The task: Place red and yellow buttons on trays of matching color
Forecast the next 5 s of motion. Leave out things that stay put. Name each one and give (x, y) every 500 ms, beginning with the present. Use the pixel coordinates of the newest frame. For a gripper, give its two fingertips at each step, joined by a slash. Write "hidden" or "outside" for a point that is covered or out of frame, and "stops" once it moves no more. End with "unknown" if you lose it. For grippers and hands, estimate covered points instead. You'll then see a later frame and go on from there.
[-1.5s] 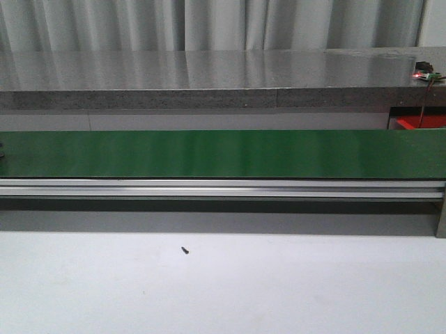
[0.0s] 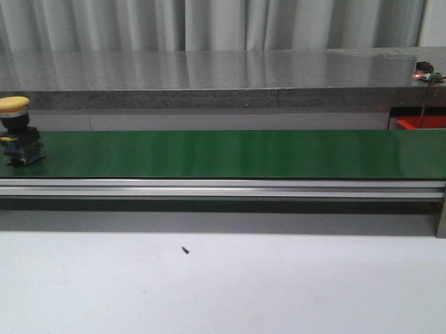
yellow push button: (19, 131) (34, 131) (49, 131) (64, 131) (80, 131) (97, 131) (115, 131) (132, 131) (147, 131) (162, 131) (176, 130)
yellow push button: hidden hidden hidden hidden hidden (1, 143) (3, 127) (12, 125) (24, 125) (36, 125) (49, 125)
robot's right gripper: outside outside outside outside outside outside outside outside (177, 15)/(229, 29) (141, 69)/(193, 79) (156, 124)/(203, 124)

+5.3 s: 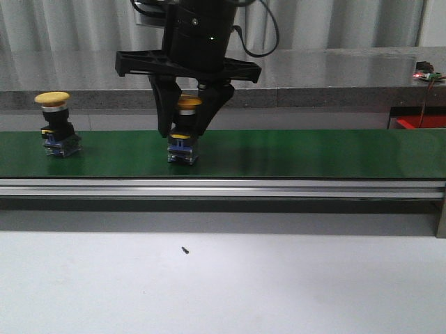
yellow push button: (185, 130) (196, 93) (293, 76) (390, 58) hidden hidden hidden hidden hidden hidden hidden
yellow push button: (58, 125) (73, 125) (87, 125) (102, 125) (116, 125) (132, 125) (148, 125) (163, 125) (179, 125) (196, 125) (213, 125)
robot's right gripper: (170, 132)/(199, 132) (180, 97)/(210, 97) (243, 50)/(272, 51) (366, 59)/(400, 61) outside outside stops

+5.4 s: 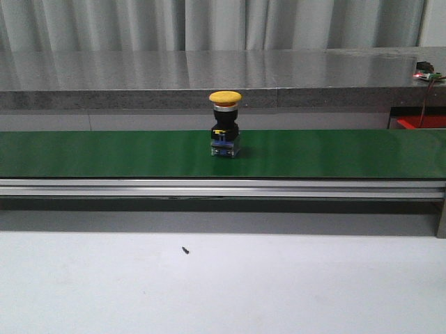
yellow push button: (225, 125) (242, 124) (260, 124) (276, 124) (293, 124) (307, 112) hidden hidden hidden hidden hidden
robot's right gripper: outside (372, 2)/(429, 14) (312, 32)/(364, 47) (264, 77)/(312, 90) (271, 130)/(318, 137) (288, 126)/(315, 129) (342, 70)/(373, 70) outside outside stops

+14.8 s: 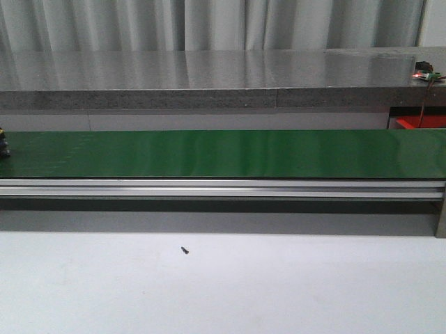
red push button: (1, 138) (6, 128) (19, 128) (33, 128) (49, 128) (65, 128) (82, 128) (99, 128) (116, 128) (133, 128) (149, 128)

